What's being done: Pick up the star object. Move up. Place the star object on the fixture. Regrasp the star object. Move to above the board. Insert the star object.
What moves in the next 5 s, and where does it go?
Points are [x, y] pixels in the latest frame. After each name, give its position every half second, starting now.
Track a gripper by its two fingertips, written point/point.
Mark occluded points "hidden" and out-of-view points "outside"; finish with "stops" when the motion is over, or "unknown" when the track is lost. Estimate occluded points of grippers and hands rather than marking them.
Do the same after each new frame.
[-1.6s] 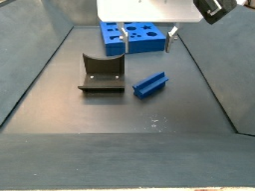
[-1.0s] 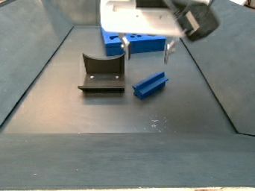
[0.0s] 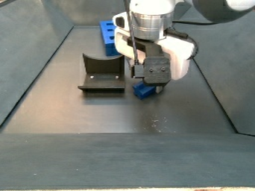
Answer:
blue star-shaped peg: [150, 85] [150, 85] [150, 84] [150, 80] [149, 72] [148, 63] [143, 37] [137, 11] hidden hidden hidden
gripper: [134, 77]/[157, 89] [143, 81]/[153, 86] [144, 81]/[155, 86] [142, 79]/[153, 85] [142, 70]/[153, 76] [143, 58]/[155, 63] [145, 37]/[159, 42] [131, 6]/[147, 10] outside outside outside

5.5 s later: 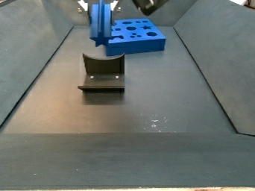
blue star-shaped peg: [101, 24] [102, 29] [102, 55] [102, 67] stops
gripper: [93, 23]/[109, 23] [94, 33]/[110, 32] [96, 57]/[110, 57] [95, 69]/[108, 69] [86, 67]/[115, 67] [81, 48]/[114, 48] [78, 24]/[113, 23] [83, 6]/[116, 5] [83, 8]/[116, 4] stops

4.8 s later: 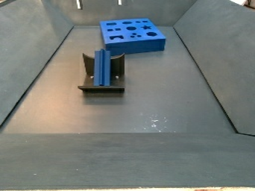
blue star-shaped peg: [102, 68] [102, 68] [102, 68] [102, 68] [102, 68] [102, 68] [102, 68] [106, 61] [111, 42] [119, 20] [125, 5]
gripper: [83, 8]/[118, 5] [83, 6]/[119, 5] [83, 5]/[119, 3] [87, 22]/[121, 19] [91, 46]/[122, 42] [92, 62]/[121, 59] [91, 66]/[120, 63] [100, 58]/[113, 57] [107, 36]/[121, 35] [113, 14]/[128, 12] outside

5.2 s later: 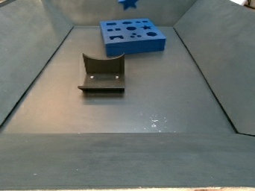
blue star-shaped peg: [127, 1] hidden hidden hidden hidden hidden hidden hidden [146, 0] [150, 1] [148, 5]
gripper: outside outside outside outside outside outside outside outside outside outside outside/[153, 0]

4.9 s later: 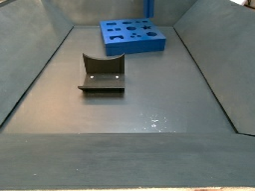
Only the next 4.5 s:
blue star-shaped peg: [149, 4] [147, 8] [145, 12] [146, 14] [146, 16] [147, 18] [147, 20] [148, 21] stops
gripper: outside [143, 3]/[152, 4] [141, 5]/[150, 6] [141, 8]/[150, 9] [143, 10]/[152, 11] [147, 13]/[156, 14] [143, 19]/[152, 19] [144, 20]/[153, 21] stops

